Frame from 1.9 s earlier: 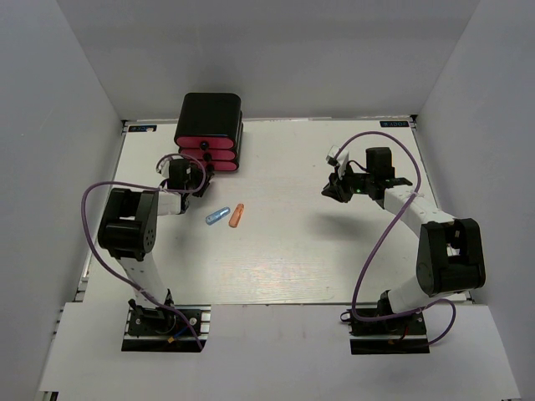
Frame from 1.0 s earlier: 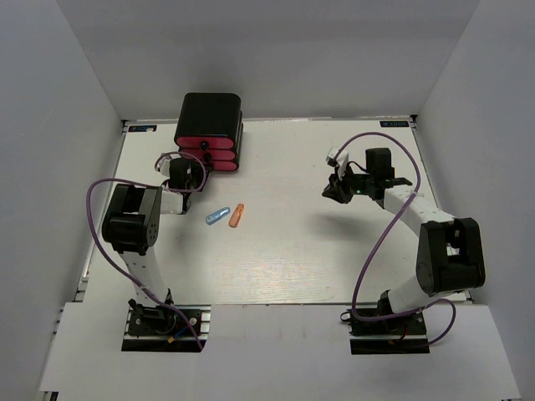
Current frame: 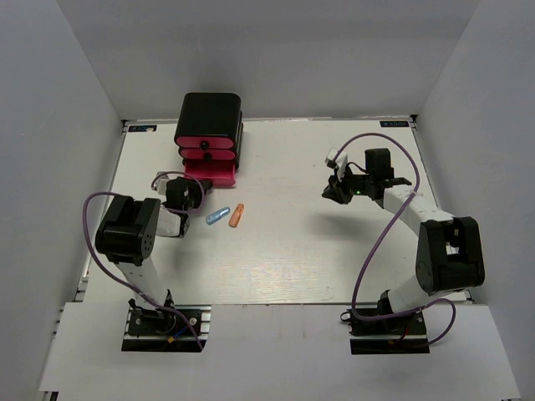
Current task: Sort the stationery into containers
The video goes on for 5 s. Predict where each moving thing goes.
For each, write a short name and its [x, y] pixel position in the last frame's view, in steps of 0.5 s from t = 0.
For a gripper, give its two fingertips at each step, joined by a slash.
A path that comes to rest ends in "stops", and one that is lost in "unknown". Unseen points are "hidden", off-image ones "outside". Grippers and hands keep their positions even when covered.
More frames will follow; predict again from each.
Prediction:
blue translucent stationery piece: [217, 216] [217, 216] [217, 216] [217, 216] [217, 216] [217, 218] [214, 202] [207, 178] [209, 172] [216, 176] [216, 176]
robot's left gripper: [205, 187]/[207, 181] [200, 192]/[208, 179] [211, 197]/[218, 195] [226, 207]/[237, 211] [217, 206]/[228, 211] [219, 213]/[224, 215] [213, 191]/[219, 189] [203, 177]/[205, 171] [204, 171]/[205, 165] [202, 163]/[203, 160] [248, 184]/[258, 185]
robot's right gripper: [323, 194]/[324, 191] [314, 216]/[315, 191] [281, 203]/[280, 202] [285, 215]/[282, 200] [288, 223]/[286, 208] [289, 223]/[287, 208] [290, 225]/[288, 210] [292, 224]/[290, 209] [293, 224]/[292, 209] [293, 224]/[292, 209] [293, 223]/[292, 215]

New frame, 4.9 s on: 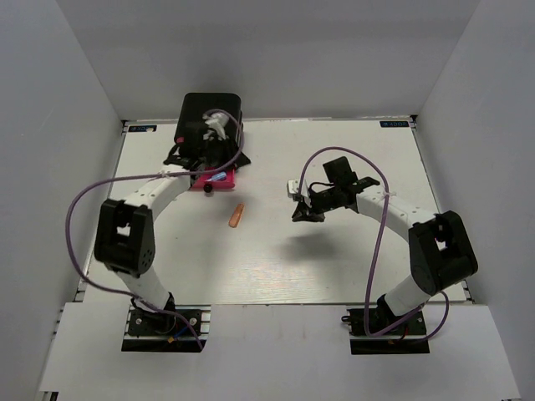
orange translucent stationery piece: [237, 216] [237, 216] [237, 216] [237, 216] [230, 202] [219, 179] [214, 169] [209, 168] stops
robot's left gripper: [244, 163]/[250, 162] [244, 212]/[259, 216] [233, 212]/[247, 216] [234, 214]/[241, 216] [225, 198]/[231, 196] [215, 181]/[218, 175] [213, 170]/[213, 163] [210, 166]/[211, 158] [208, 181]/[208, 181] [202, 211]/[212, 204] [204, 195]/[211, 190]

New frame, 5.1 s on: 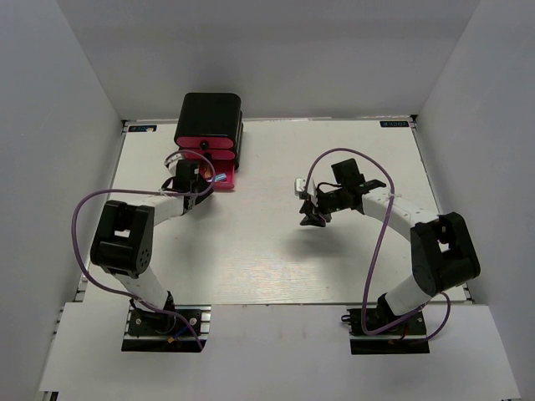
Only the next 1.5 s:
pink drawer with black knob: [210, 174] [209, 171] [209, 165] [209, 161]
robot's left gripper: [204, 193]/[210, 188] [205, 189]/[208, 186] [208, 179]/[211, 176] [211, 171]/[214, 167]

